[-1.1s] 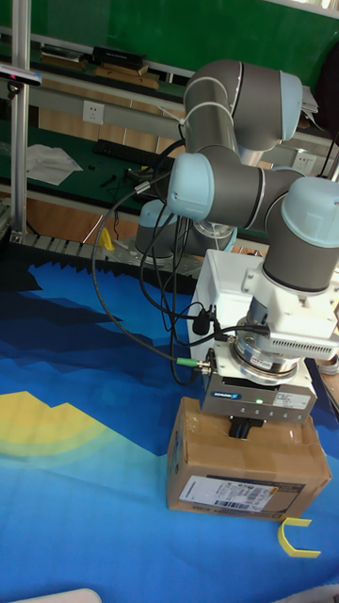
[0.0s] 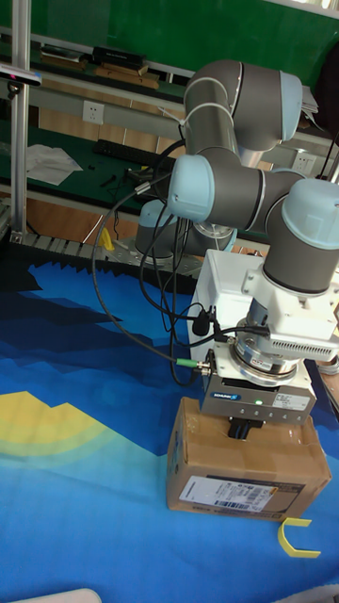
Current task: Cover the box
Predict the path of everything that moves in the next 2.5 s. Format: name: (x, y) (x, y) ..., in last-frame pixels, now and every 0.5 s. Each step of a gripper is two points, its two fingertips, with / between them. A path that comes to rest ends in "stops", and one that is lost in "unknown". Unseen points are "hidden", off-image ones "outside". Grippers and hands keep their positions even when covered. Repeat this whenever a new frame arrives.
robot gripper: (233, 437)/(241, 439) (234, 424)/(242, 426) (235, 412)/(243, 413) (234, 392)/(242, 394) (224, 347)/(232, 348) (204, 330)/(212, 331)

